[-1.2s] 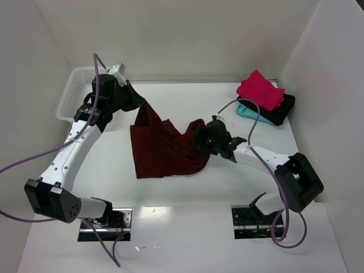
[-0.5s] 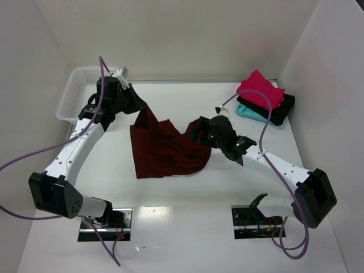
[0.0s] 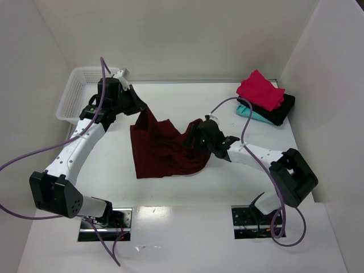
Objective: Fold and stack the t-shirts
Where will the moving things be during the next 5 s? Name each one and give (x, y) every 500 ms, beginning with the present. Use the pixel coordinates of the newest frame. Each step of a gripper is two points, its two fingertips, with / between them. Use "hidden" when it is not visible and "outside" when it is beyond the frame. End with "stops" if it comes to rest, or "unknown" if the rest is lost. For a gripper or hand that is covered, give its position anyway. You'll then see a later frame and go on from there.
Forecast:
dark red t-shirt: (166, 148) (166, 148) (166, 148) (166, 148) (169, 142) (162, 120) (169, 142) (145, 143) (157, 134) (164, 138) (164, 138)
robot's left gripper: (147, 105)/(147, 105) (146, 106)/(146, 106) (145, 106)/(145, 106) (144, 106)/(144, 106) (134, 89)/(134, 89) (93, 71)/(93, 71) (57, 79)/(57, 79) (54, 56)/(54, 56) (165, 47)/(169, 47) (143, 54)/(162, 52) (113, 66)/(137, 63)
robot's right gripper: (183, 144)/(197, 148) (184, 146)/(193, 148) (183, 148)/(192, 150) (187, 142)/(187, 142) (194, 99)/(194, 99) (250, 67)/(250, 67) (277, 89)/(277, 89) (233, 106)/(233, 106) (221, 148)/(222, 148) (209, 131)/(225, 138) (190, 110)/(207, 114)

